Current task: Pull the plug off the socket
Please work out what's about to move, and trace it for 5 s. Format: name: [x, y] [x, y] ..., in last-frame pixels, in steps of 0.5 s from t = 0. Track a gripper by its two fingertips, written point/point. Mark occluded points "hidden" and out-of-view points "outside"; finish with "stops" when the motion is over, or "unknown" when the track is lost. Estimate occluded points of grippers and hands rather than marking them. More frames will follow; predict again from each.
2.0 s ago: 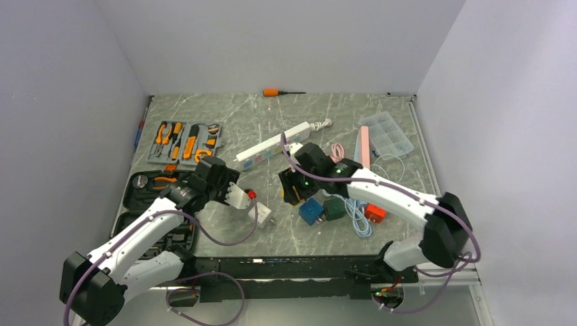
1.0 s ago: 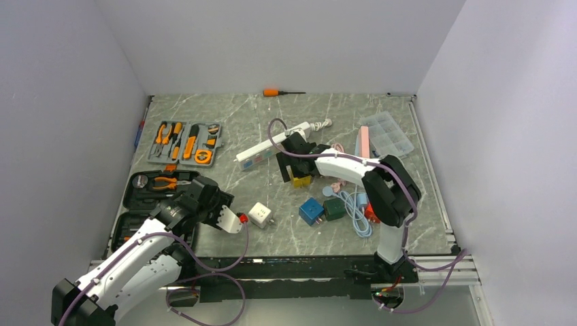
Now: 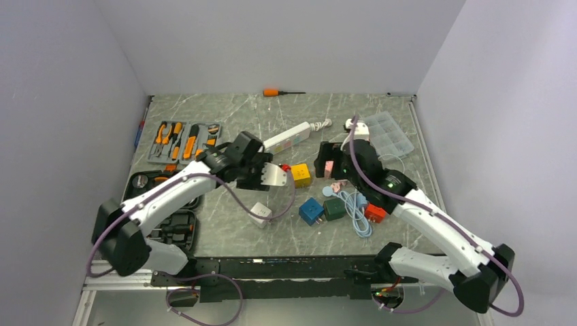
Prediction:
white power strip: [273, 146] [273, 146] [273, 146] [273, 146] [273, 145] [274, 146] [279, 161] [284, 175] stops
white cube plug adapter: [261, 214] [261, 214] [261, 214] [261, 214] [261, 214] [261, 214] [261, 214] [261, 214] [261, 215] [261, 217] [270, 224]
robot's left gripper: [255, 164]/[253, 181] [272, 188]/[272, 204] [283, 193]/[284, 216] [262, 135]/[271, 157] [252, 129]/[265, 146] [260, 140]/[267, 151] [261, 162]/[265, 167] [271, 181]/[280, 198] [228, 122]/[245, 135] [204, 138]/[223, 148] [199, 141]/[219, 150]
robot's right gripper: [316, 162]/[343, 161] [331, 168]/[360, 170] [333, 170]/[361, 172] [334, 161]/[363, 164] [341, 164]/[369, 169] [339, 167]/[366, 172] [335, 168]/[362, 172] [333, 176]/[359, 179] [276, 200]/[296, 188] [242, 207]/[247, 201] [255, 215]/[258, 211]

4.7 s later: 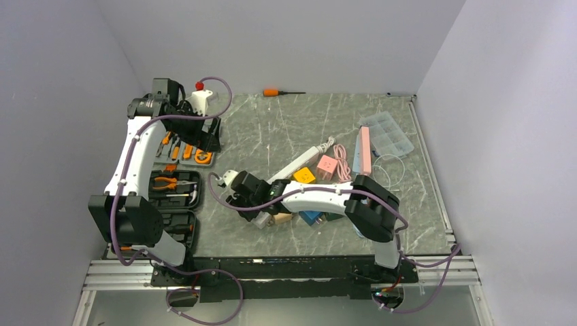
white cube plug adapter: [261, 218] [274, 227] [287, 234] stops
tan cube plug adapter: [282, 213] [293, 204] [302, 195] stops
robot's left gripper: [201, 140]/[220, 150] [199, 144]/[219, 154] [199, 145]/[219, 155] [193, 142]/[214, 150] [161, 151]/[186, 150] [177, 167]/[201, 167] [174, 163]/[200, 163] [178, 160]/[204, 162] [179, 153]/[205, 156] stops
robot's right gripper: [242, 215]/[246, 209] [281, 212]/[288, 206] [266, 195]/[287, 179] [334, 141]/[360, 144] [390, 159]/[414, 173] [389, 158]/[412, 173] [389, 158]/[411, 172] [375, 160]/[401, 169] [373, 160]/[399, 166] [377, 156]/[401, 163] [376, 156]/[401, 163]

